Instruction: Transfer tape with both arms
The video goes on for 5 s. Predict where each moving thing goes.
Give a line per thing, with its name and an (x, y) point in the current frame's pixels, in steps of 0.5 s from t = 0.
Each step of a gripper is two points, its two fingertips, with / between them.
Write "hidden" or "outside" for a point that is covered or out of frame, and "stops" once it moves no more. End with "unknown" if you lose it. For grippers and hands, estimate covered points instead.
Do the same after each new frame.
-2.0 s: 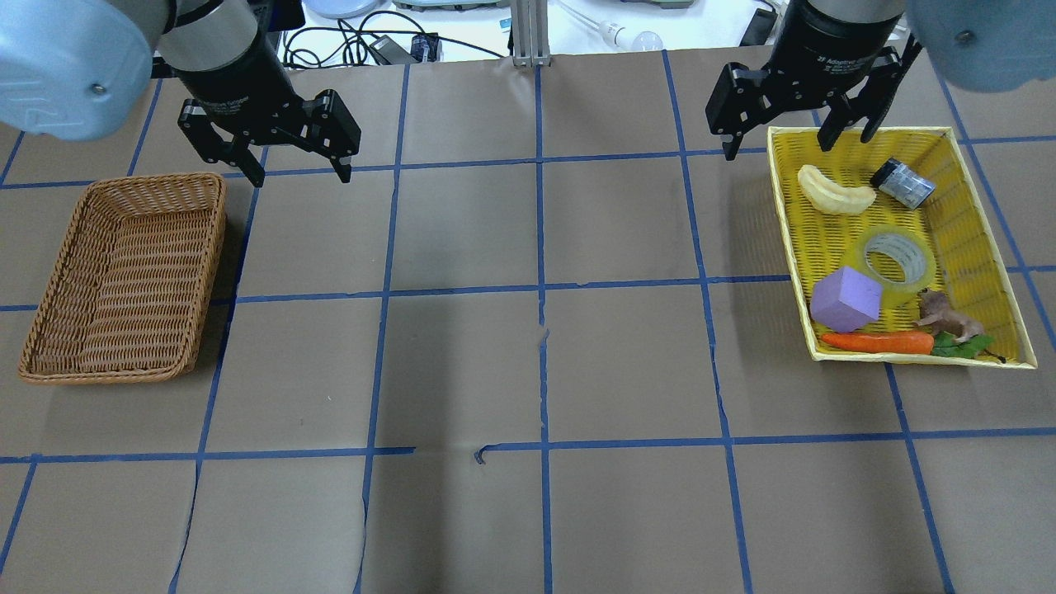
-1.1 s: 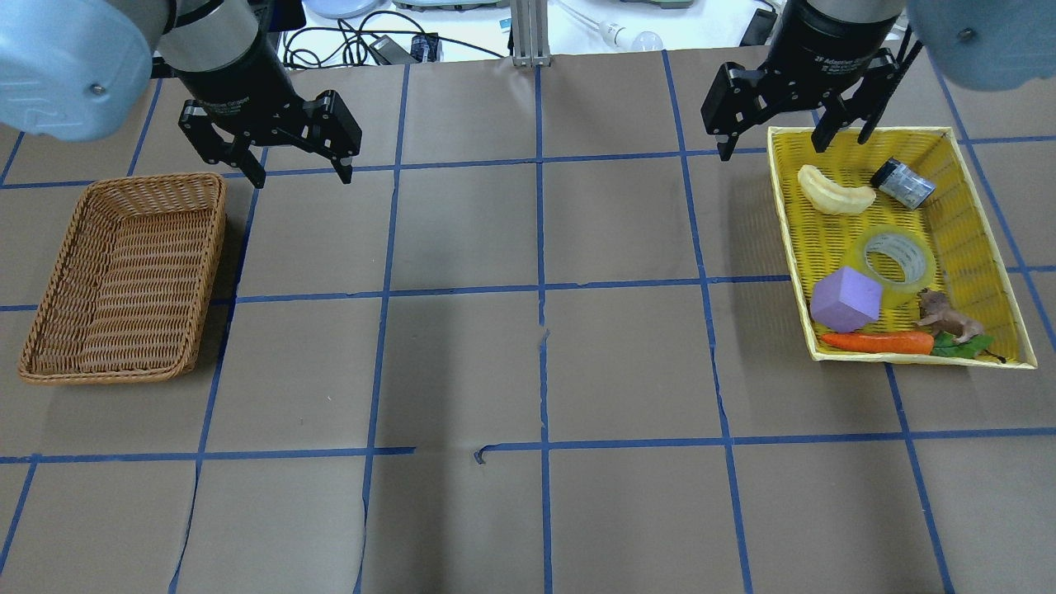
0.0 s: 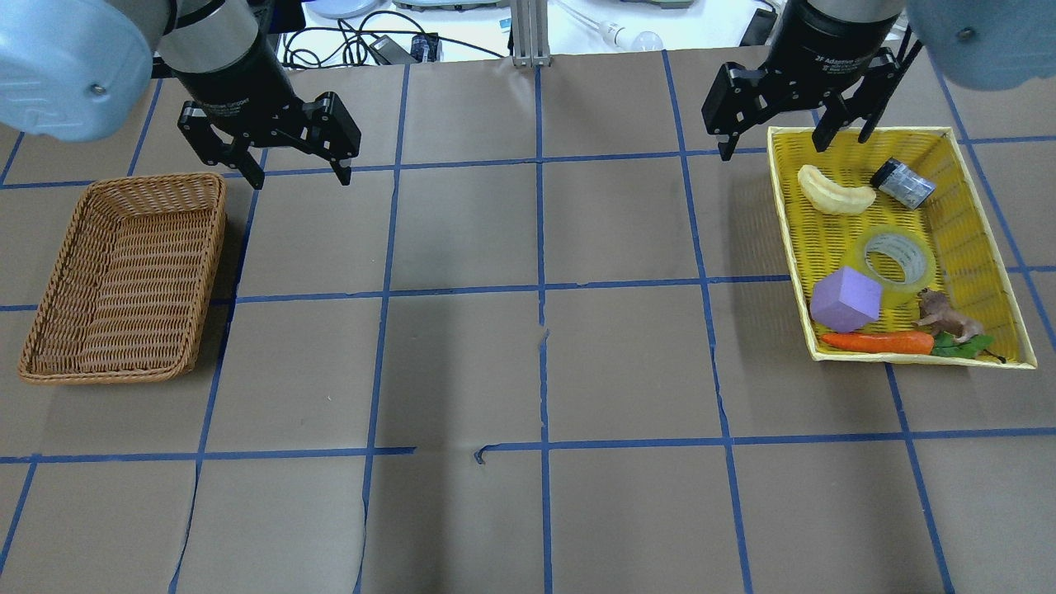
yellow tape roll: (893, 262) (893, 262) (893, 262) (893, 262) (893, 262) (893, 262) (893, 262) (901, 256) (907, 213) (751, 180) (629, 183)
robot's right gripper: (726, 153)/(813, 145) (732, 151)/(819, 144) (759, 140)/(845, 132) (857, 147)/(932, 132) (915, 203)/(970, 185) (899, 257)/(945, 236) (909, 263)/(931, 252) (925, 242)/(936, 237) (924, 176)/(937, 171) (777, 157)/(790, 153) (638, 177)/(652, 175)

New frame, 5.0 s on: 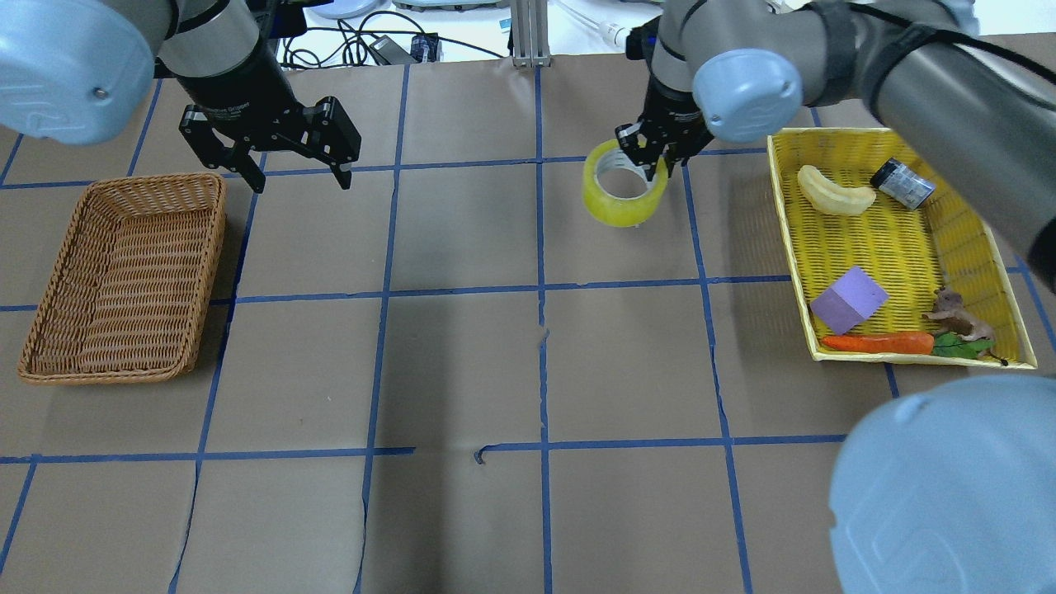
yellow tape roll: (625, 183) (565, 183) (546, 198) (543, 207) (543, 208) (543, 208) (543, 208) (543, 208) (543, 208) (542, 208) (508, 198)
robot's left gripper: (265, 186)/(344, 182) (264, 187)/(343, 183) (266, 192)/(344, 187) (268, 196)/(346, 192) (279, 184)/(356, 178) (333, 160)/(403, 150) (415, 172)/(477, 163) (451, 178)/(506, 170) (475, 184)/(528, 175) (487, 220)/(538, 210) (506, 216)/(519, 214)
robot's right gripper: (635, 177)/(648, 175) (585, 176)/(598, 174) (571, 190)/(583, 189) (558, 198)/(584, 196) (555, 162)/(615, 156) (669, 138)/(743, 133) (773, 164)/(862, 156) (778, 164)/(869, 157) (774, 162)/(864, 155) stops

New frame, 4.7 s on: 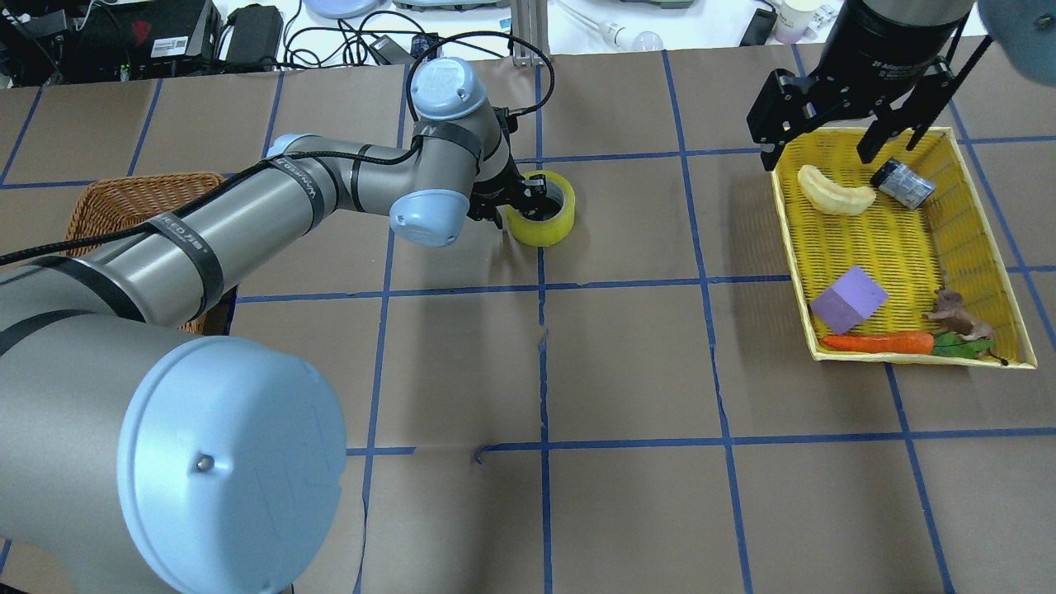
yellow tape roll: (540, 208) (479, 189) (415, 174) (300, 218) (185, 263) (101, 299) (112, 312) (127, 317) stops
robot's left gripper: (496, 222)/(531, 215) (493, 206)/(506, 203) (386, 179)/(399, 177) (243, 198)/(257, 195) (122, 266)/(135, 265) (64, 303)/(77, 302) (89, 317)/(102, 316) (63, 285)/(93, 284) (79, 233)/(140, 225) (210, 220)/(275, 203) (276, 215)/(348, 202)

